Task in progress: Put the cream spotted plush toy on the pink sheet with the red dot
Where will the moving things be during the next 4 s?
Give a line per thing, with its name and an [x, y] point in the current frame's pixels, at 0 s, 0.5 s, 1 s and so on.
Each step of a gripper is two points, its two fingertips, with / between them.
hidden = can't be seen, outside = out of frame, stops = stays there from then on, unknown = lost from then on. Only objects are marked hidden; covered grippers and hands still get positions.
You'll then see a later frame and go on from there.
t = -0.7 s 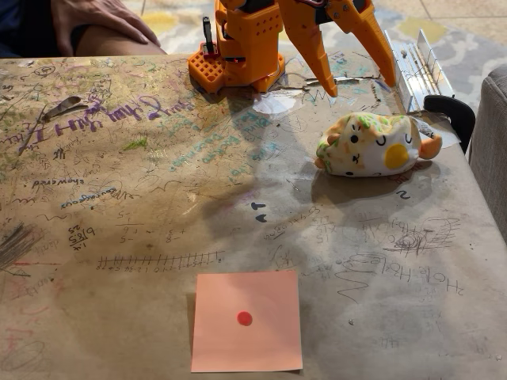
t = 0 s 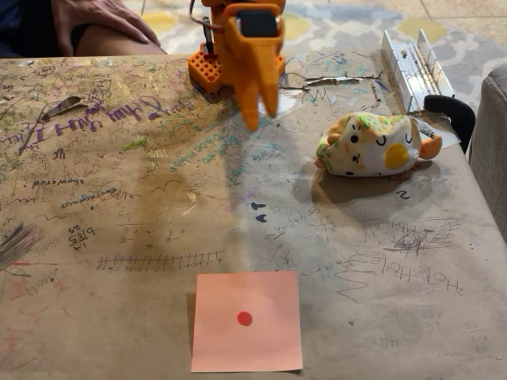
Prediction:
cream spotted plush toy: [375, 145] [375, 147] [375, 150] [351, 145] [318, 34] hidden hidden hidden [222, 263]
gripper: [263, 130]/[271, 124] [334, 98]/[372, 104] [342, 131]/[380, 144] [341, 138]/[344, 139] [323, 49]/[324, 49] outside [239, 54]/[241, 50] [251, 102]/[276, 101] [280, 108]/[282, 108]

